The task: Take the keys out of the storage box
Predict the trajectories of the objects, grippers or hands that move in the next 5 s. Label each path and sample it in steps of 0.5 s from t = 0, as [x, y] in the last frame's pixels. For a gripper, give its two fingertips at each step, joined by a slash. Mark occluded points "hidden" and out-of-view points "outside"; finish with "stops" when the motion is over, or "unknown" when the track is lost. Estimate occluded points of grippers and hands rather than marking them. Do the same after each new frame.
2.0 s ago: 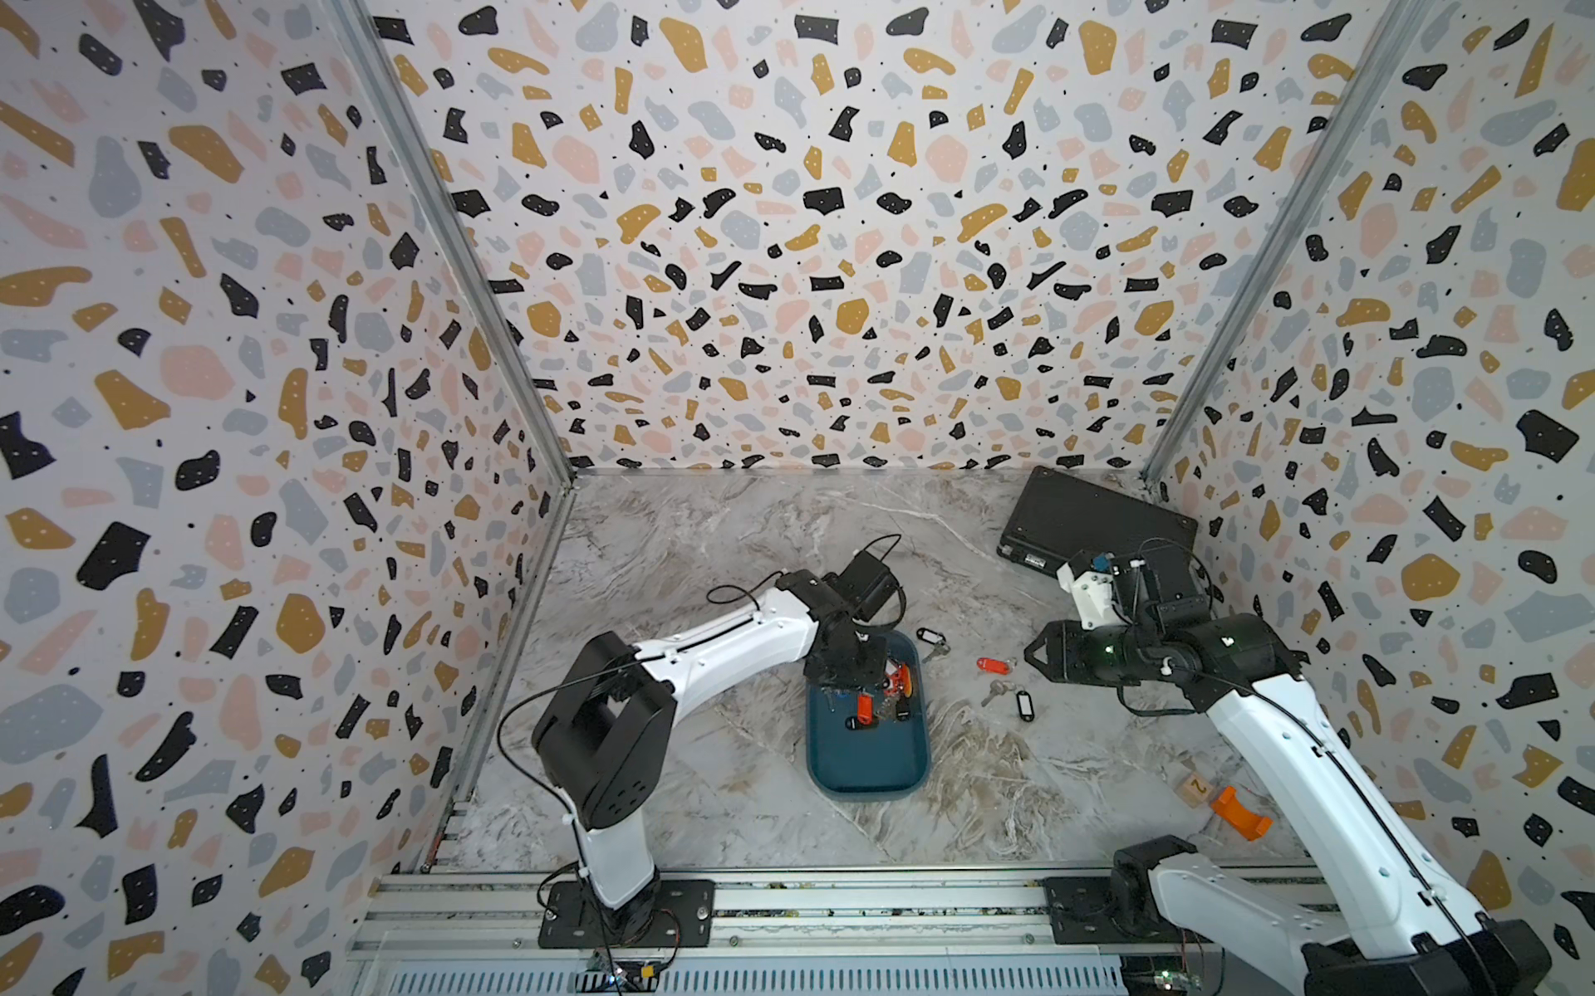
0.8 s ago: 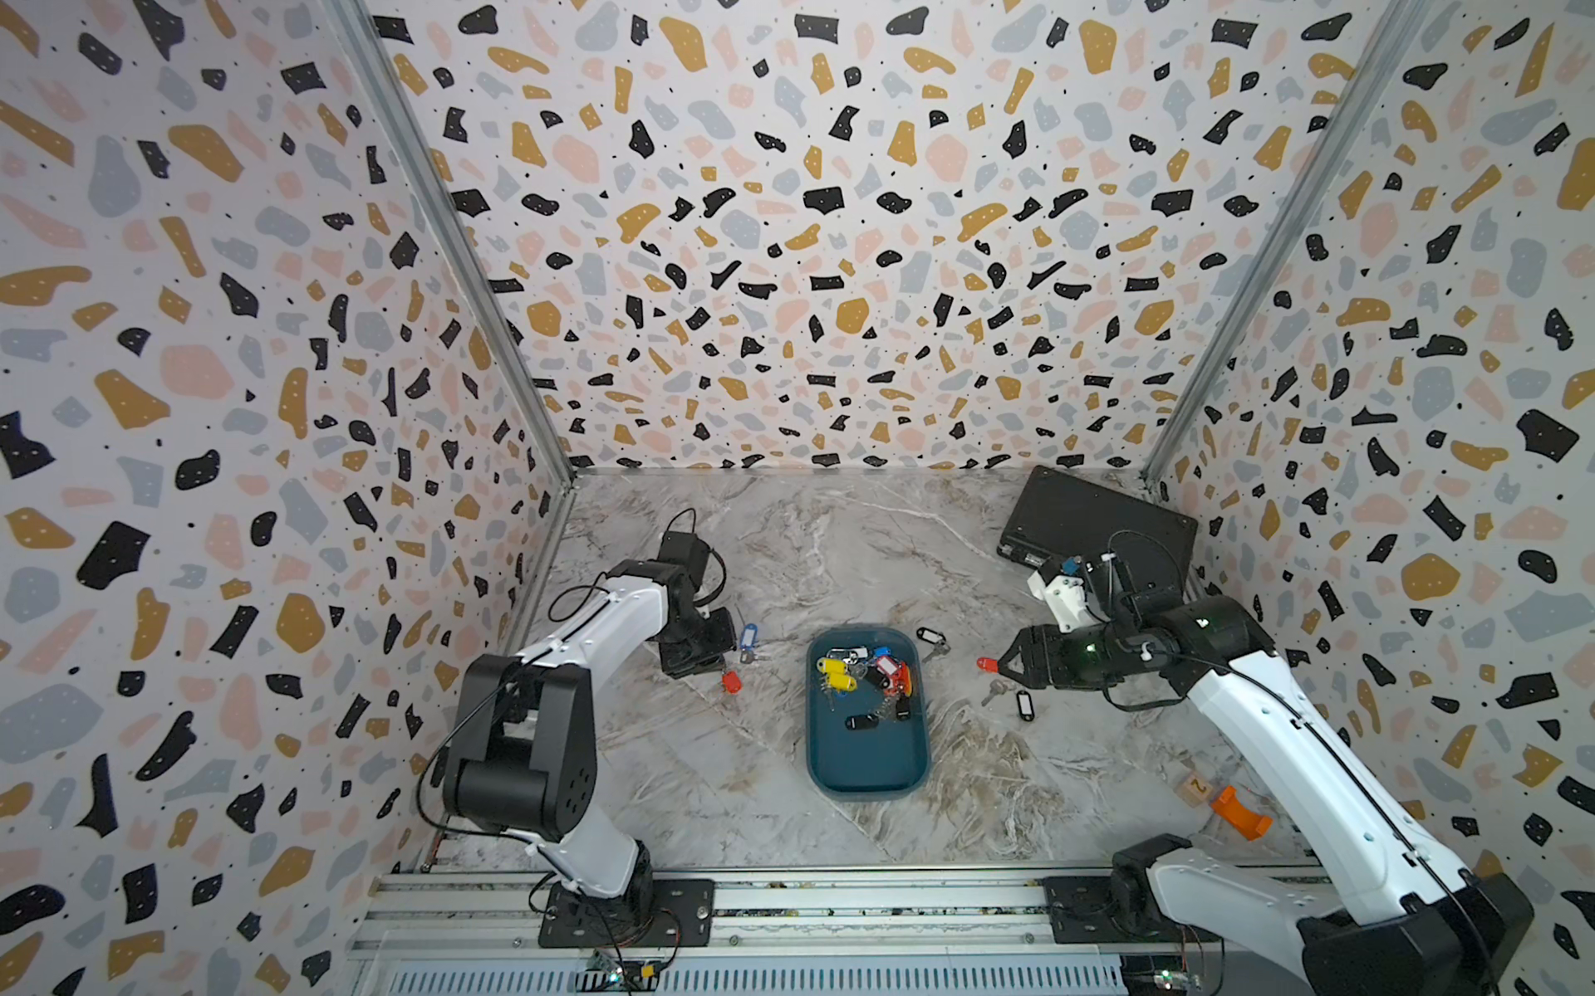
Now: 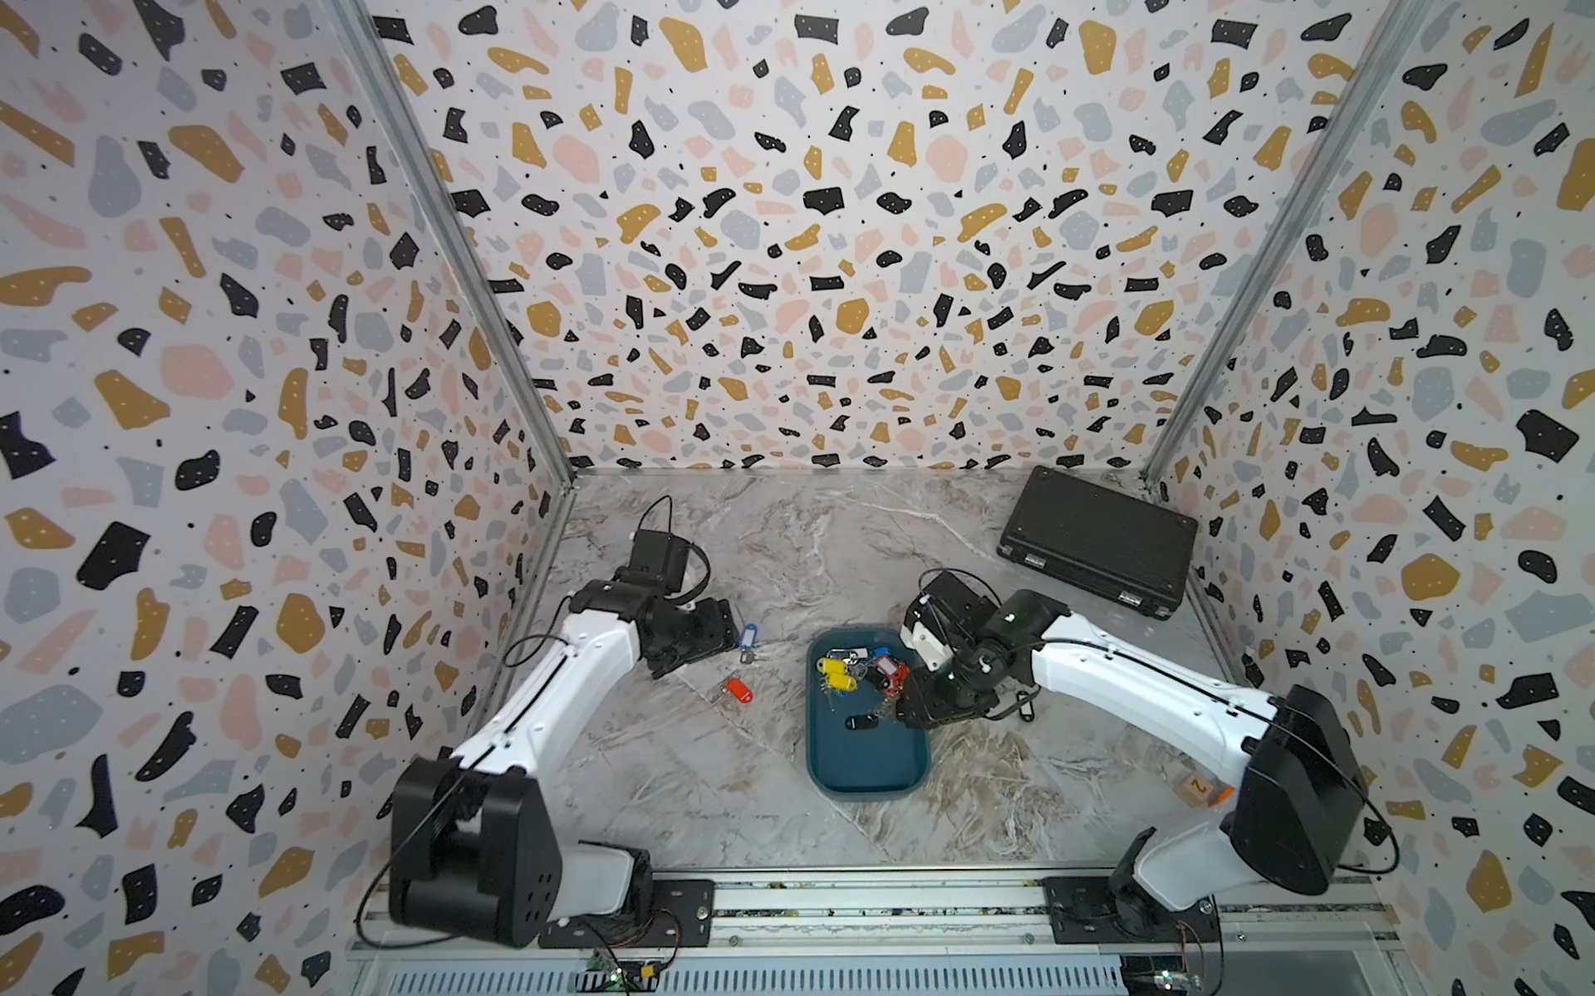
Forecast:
key with black tag: [862, 722] [863, 723] [866, 724] [865, 725] [863, 725] [867, 722] [929, 662] [972, 624] stops
left gripper: [735, 647]/[733, 627] [728, 665]/[726, 642] [730, 665]/[727, 642] [731, 665]/[729, 642] [733, 665]/[730, 642] [733, 665]/[730, 642] [733, 665]/[730, 642] [734, 665]/[731, 642] [743, 666]/[740, 644] [766, 677]/[768, 655] [832, 693]/[844, 678]
right gripper: [897, 705]/[910, 722] [862, 712]/[880, 719] [862, 712]/[882, 718] [861, 713]/[879, 718] [860, 714]/[875, 719] [864, 715]/[872, 717] [918, 653]/[926, 656] [974, 610]/[983, 611] [977, 608]/[993, 615] [997, 600]/[1002, 618] [1031, 620]/[1038, 639]

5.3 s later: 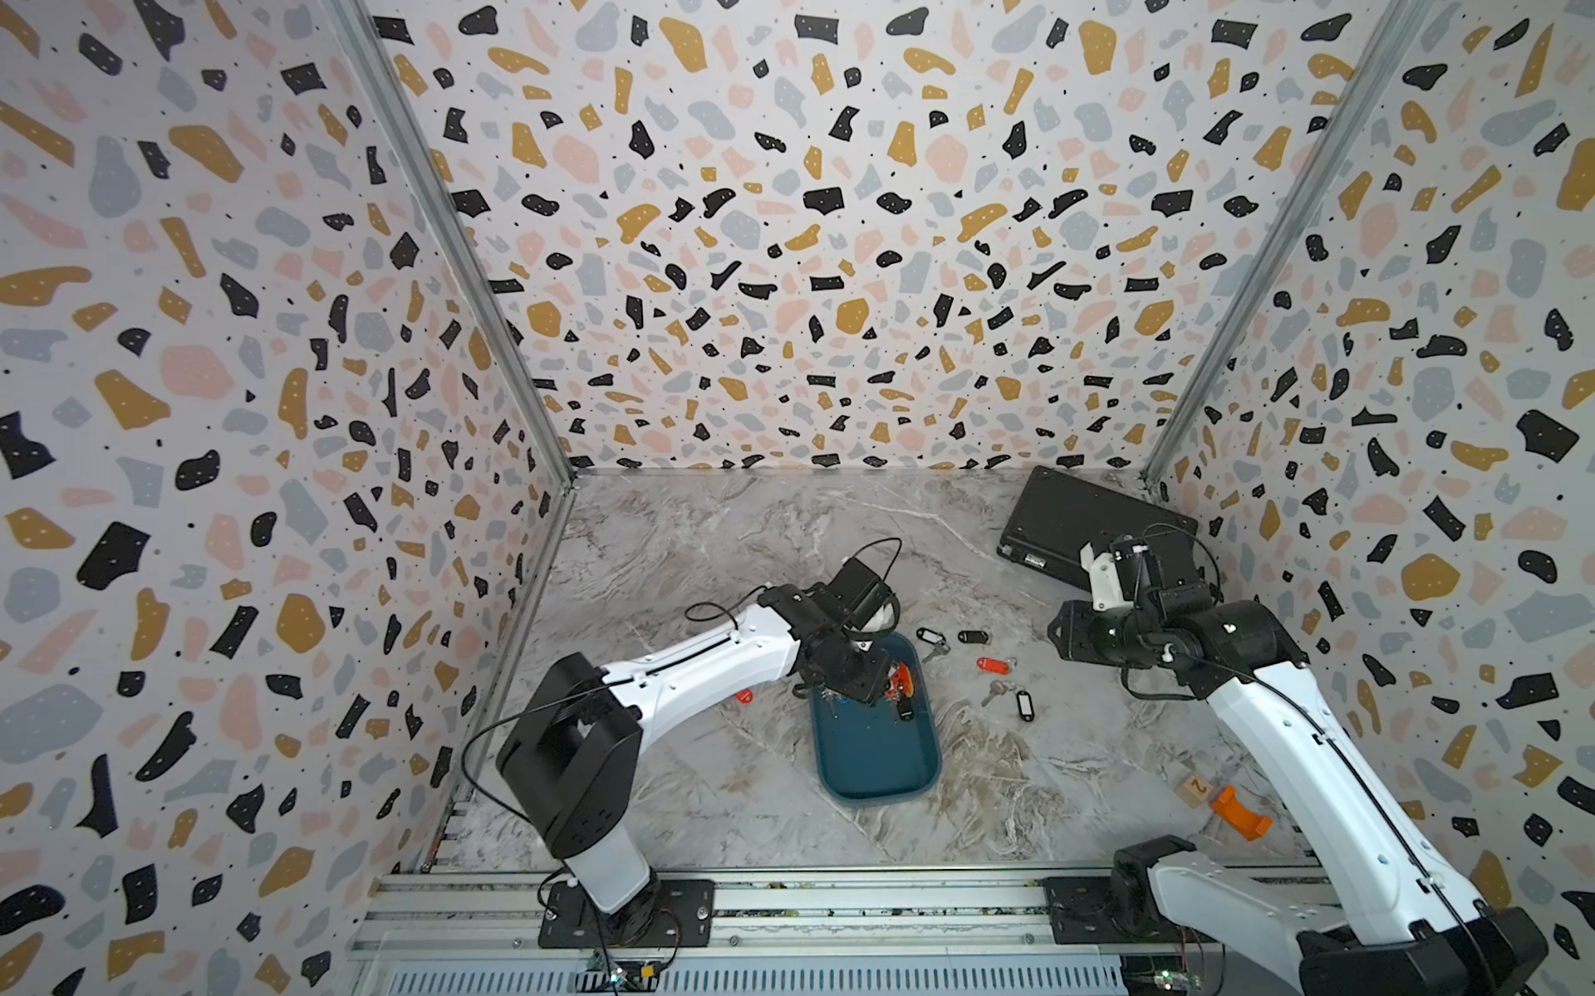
left gripper: [867, 702]/[885, 690] [877, 707]/[896, 697] [888, 711]/[907, 703] [892, 704]/[910, 698] [890, 699]/[904, 695] [885, 702]/[897, 700] [876, 711]/[893, 709] [867, 730]/[887, 727] [866, 741]/[886, 736] [872, 734]/[891, 729] [872, 727]/[882, 725]

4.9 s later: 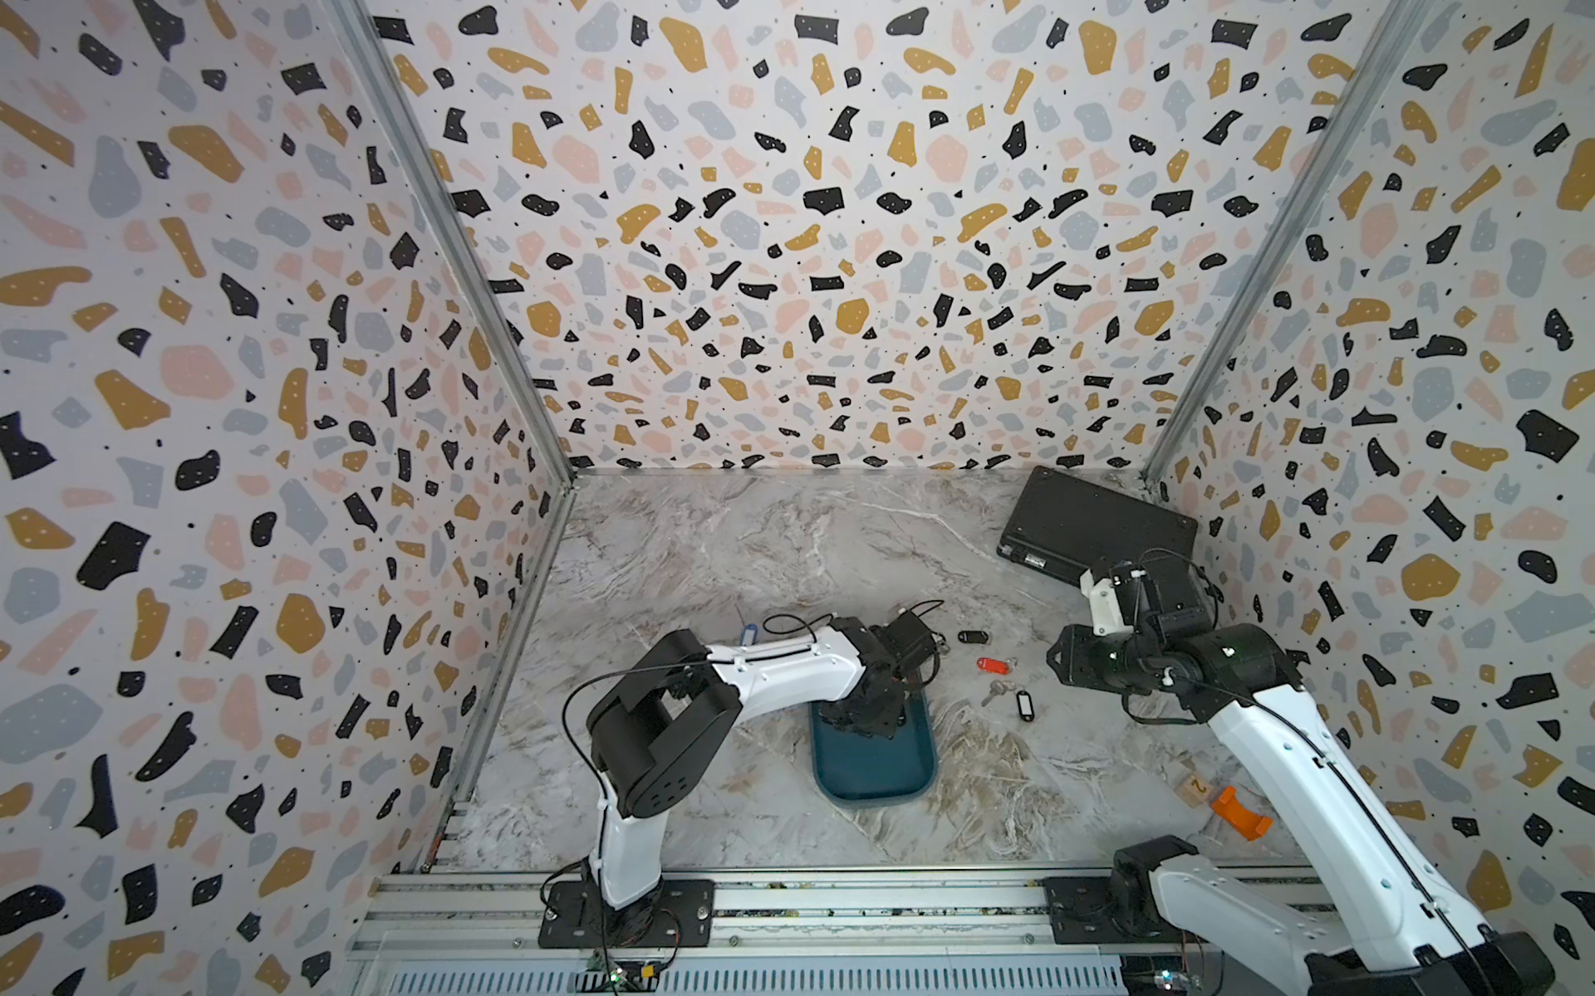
key with red and white tag: hidden [812, 670] [723, 652] [699, 660] [698, 672] [698, 672] [698, 672] [698, 672] [698, 672] [698, 672] hidden
key with black and white tag: hidden [860, 715] [860, 715] [860, 715] [860, 715] [860, 715] [860, 715] [856, 711] [909, 673] [972, 637] [1011, 645]
left gripper: [872, 730]/[887, 727] [828, 675]/[836, 673] [720, 642]/[727, 638] [709, 632]/[710, 621] [721, 635]/[716, 616] [718, 647]/[713, 627] [715, 655]/[710, 635] [715, 655]/[710, 635] [715, 655]/[710, 635] [723, 658]/[719, 637] [754, 669]/[754, 646]
right gripper: [1047, 655]/[1054, 672] [1045, 655]/[1052, 672] [1002, 669]/[1010, 686] [941, 690]/[951, 707] [882, 707]/[896, 722] [864, 701]/[880, 712] [850, 695]/[867, 705] [860, 703]/[869, 707] [914, 663]/[921, 666] [979, 629]/[986, 632] [1014, 633]/[1022, 638]

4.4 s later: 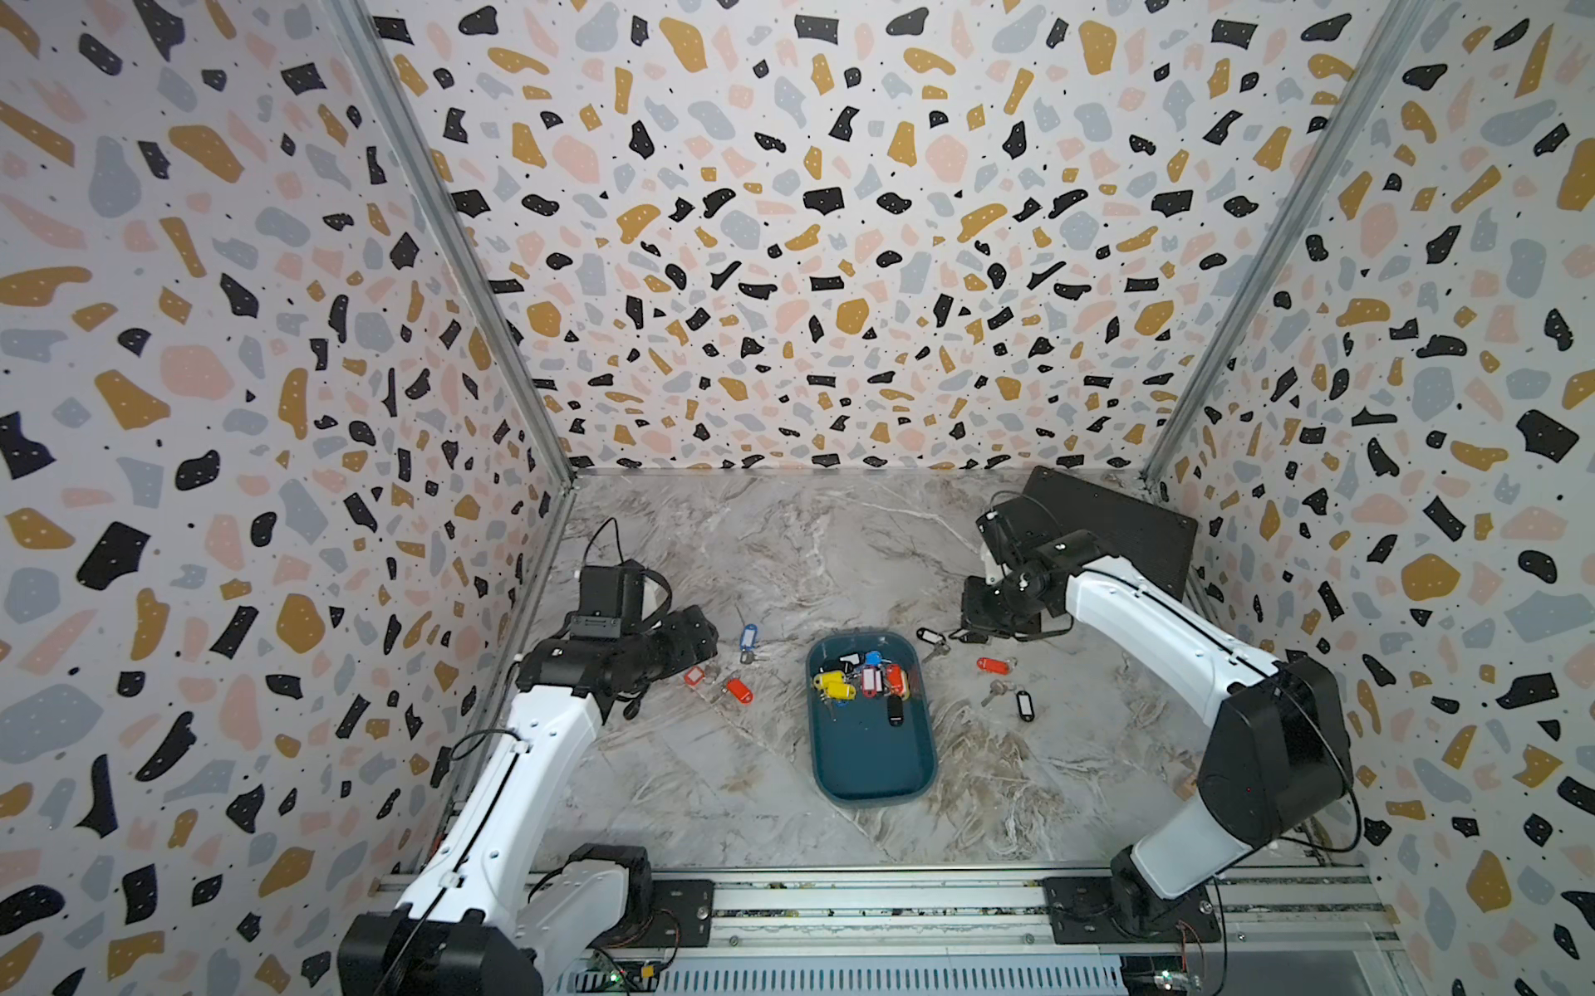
key with black and white tag: [962, 635] [1000, 643] [1039, 650] stops
left gripper: [715, 655]/[710, 635] [746, 666]/[744, 644] [777, 677]/[778, 653] [840, 696]/[853, 679] [872, 701]/[890, 690] [888, 704]/[908, 698] [894, 700]/[912, 696] [897, 695]/[912, 692] [897, 695]/[907, 693] [894, 696]/[901, 694] [869, 690]/[876, 688]
right gripper: [969, 627]/[977, 630] [1005, 632]/[1012, 637] [1040, 636]/[1047, 643] [1060, 645]/[1068, 658] [1066, 655]/[1074, 670] [1065, 663]/[1074, 678] stops

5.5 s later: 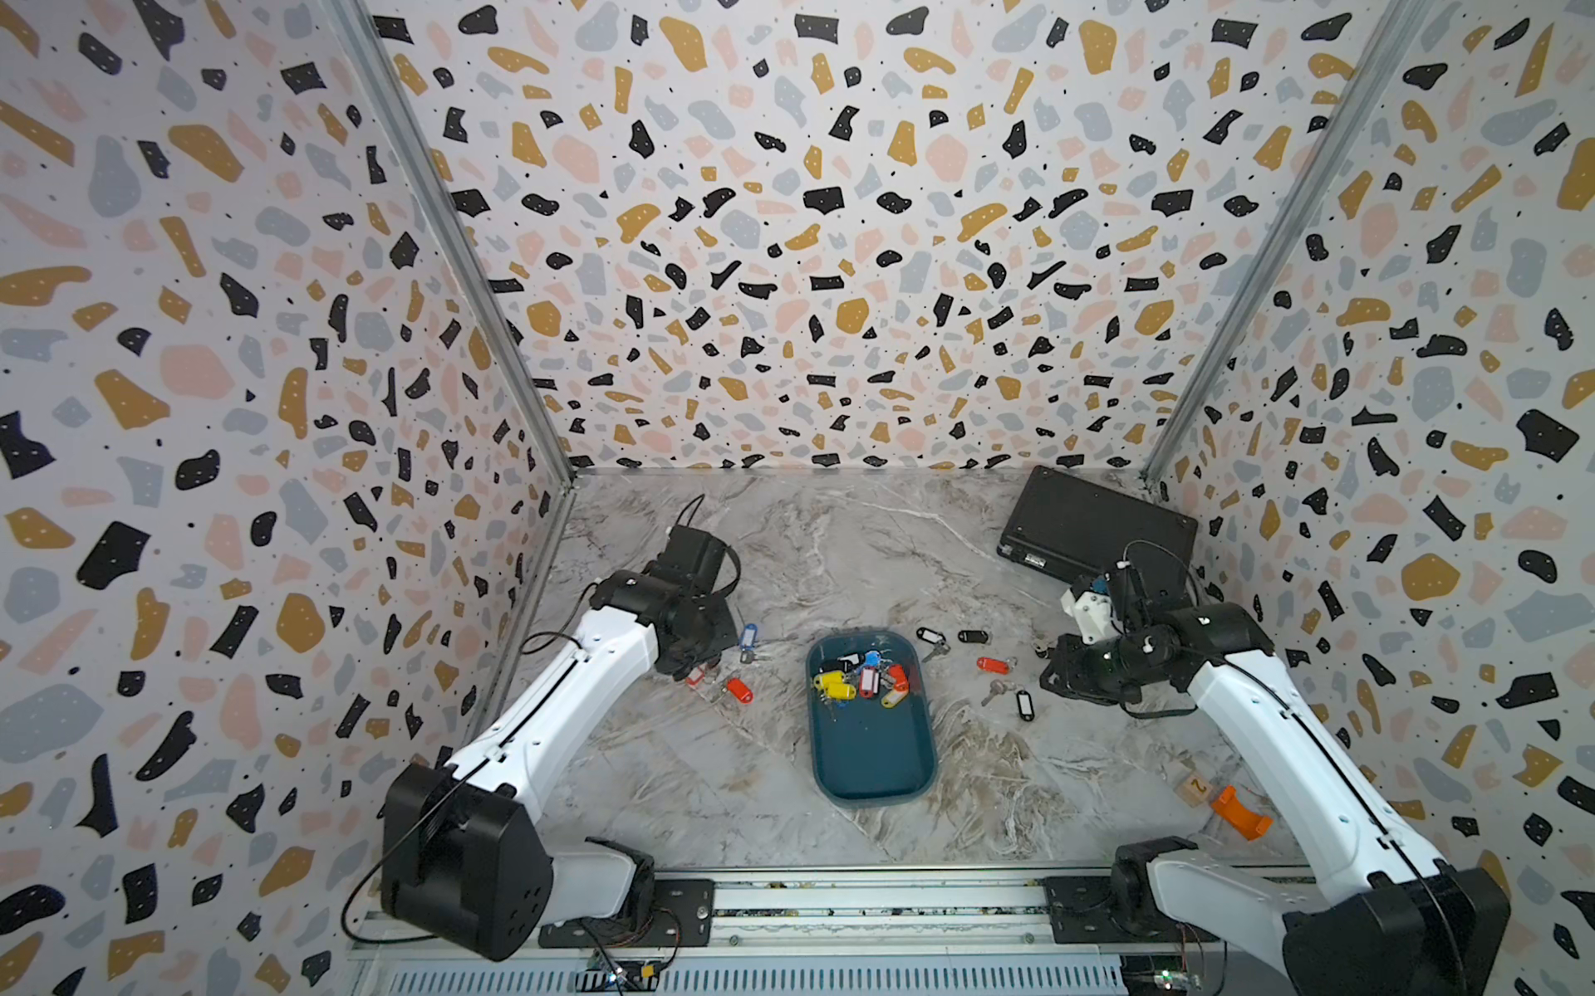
key with yellow tag: [892, 697] [892, 697] [892, 697] [892, 697] [894, 707] [899, 725] [903, 731] [904, 735] [905, 740] [912, 706] [920, 670]
key with black and white tag: [870, 680] [870, 680] [870, 680] [870, 680] [870, 690] [872, 707] stops
right gripper: [1039, 675]/[1049, 690] [972, 686]/[982, 701] [913, 687]/[926, 703] [873, 674]/[888, 684] [875, 687]/[890, 693] [890, 712]/[900, 714] [894, 717]/[904, 719] [893, 722]/[903, 723] [892, 727]/[902, 727] [911, 697]/[920, 699] [931, 664]/[938, 668]

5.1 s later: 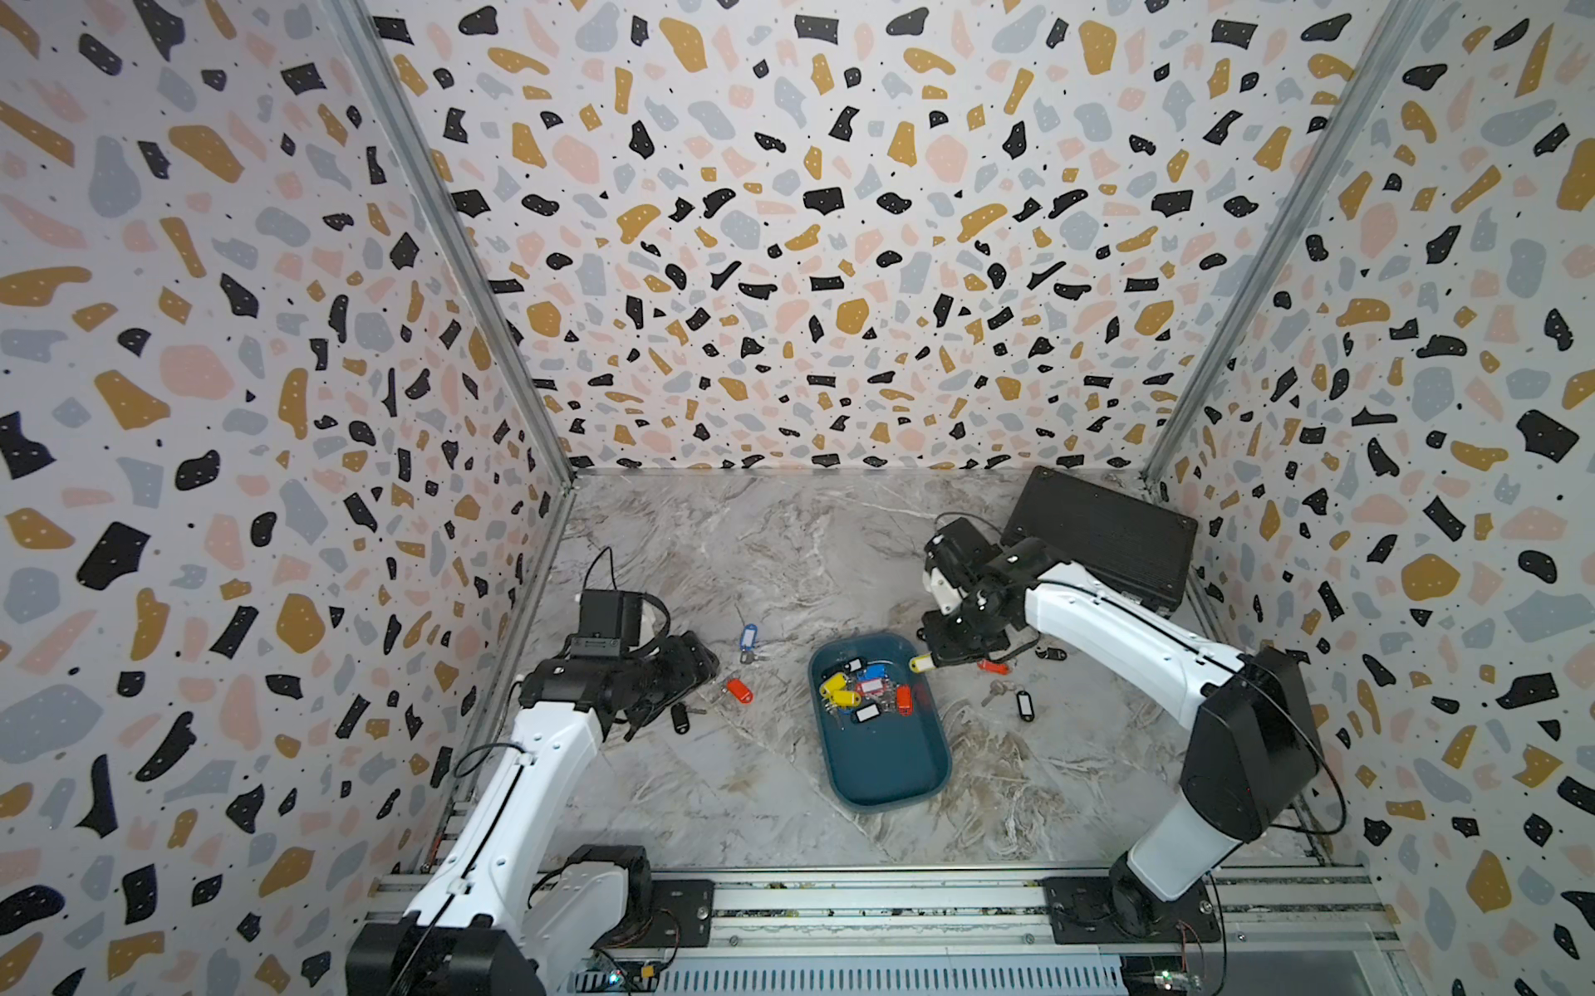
key with yellow tag: [922, 662] [974, 673] [1026, 683] [1037, 685] [1037, 685] [1037, 685] [1037, 685] [1037, 685] [1037, 685] [1037, 685] hidden
key with black and white tag: [867, 712] [867, 712] [867, 712] [867, 712] [867, 712] [867, 712] [867, 712] [870, 715] [835, 686] [733, 654] [683, 650]
left gripper: [715, 677]/[710, 655] [738, 683]/[734, 661] [761, 689]/[758, 666] [807, 697]/[812, 680] [859, 706]/[875, 696] [883, 712]/[902, 704] [887, 715]/[907, 707] [887, 712]/[897, 707] [844, 675]/[851, 671] [737, 643]/[745, 639] [673, 642]/[685, 635]
right gripper: [935, 657]/[942, 662] [983, 660]/[993, 666] [1032, 662]/[1044, 669] [1043, 659]/[1055, 670] [1046, 654]/[1056, 670] [1048, 656]/[1058, 674] [1049, 662]/[1059, 680] [1049, 665]/[1059, 682] [1048, 666]/[1058, 683] [1024, 669]/[1035, 687] [967, 680]/[979, 697]

